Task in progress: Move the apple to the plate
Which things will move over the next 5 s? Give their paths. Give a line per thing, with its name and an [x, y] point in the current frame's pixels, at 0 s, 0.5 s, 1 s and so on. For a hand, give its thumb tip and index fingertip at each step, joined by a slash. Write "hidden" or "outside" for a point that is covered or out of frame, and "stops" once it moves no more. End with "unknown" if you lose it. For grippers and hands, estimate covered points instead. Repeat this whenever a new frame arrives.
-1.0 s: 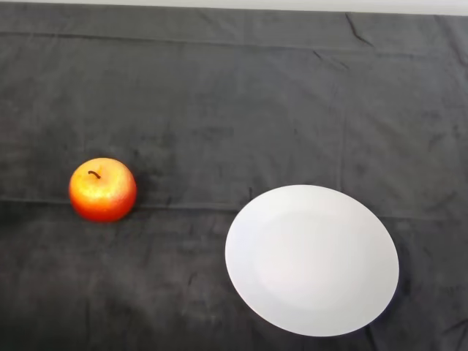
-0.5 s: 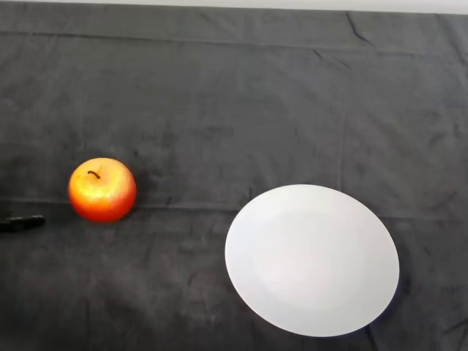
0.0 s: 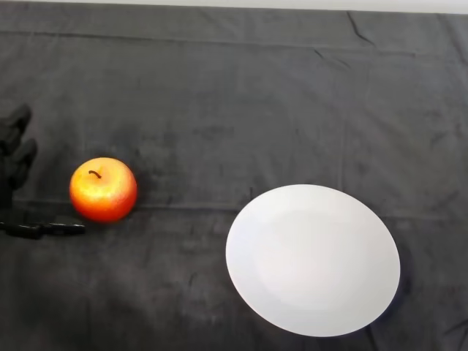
red-yellow apple: [102, 190] [102, 190] [105, 192] [110, 181] [143, 151] [212, 132] [276, 170] [301, 203] [301, 229] [303, 226] [300, 222]
black robot hand: [83, 228]/[27, 108] [121, 244]/[86, 121] [132, 222]/[136, 151] [137, 213]/[142, 146] [172, 186]/[173, 115] [235, 176]/[247, 96] [292, 219]/[322, 140] [312, 252]/[350, 177] [309, 278]/[352, 208] [301, 292]/[350, 175] [267, 266]/[302, 122]

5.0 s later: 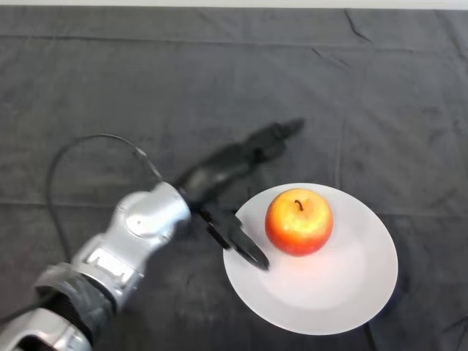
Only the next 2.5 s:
black robot hand: [267, 266]/[302, 122] [235, 214]/[235, 37] [164, 192]/[122, 23] [117, 187]/[45, 26] [45, 173]/[0, 33] outside

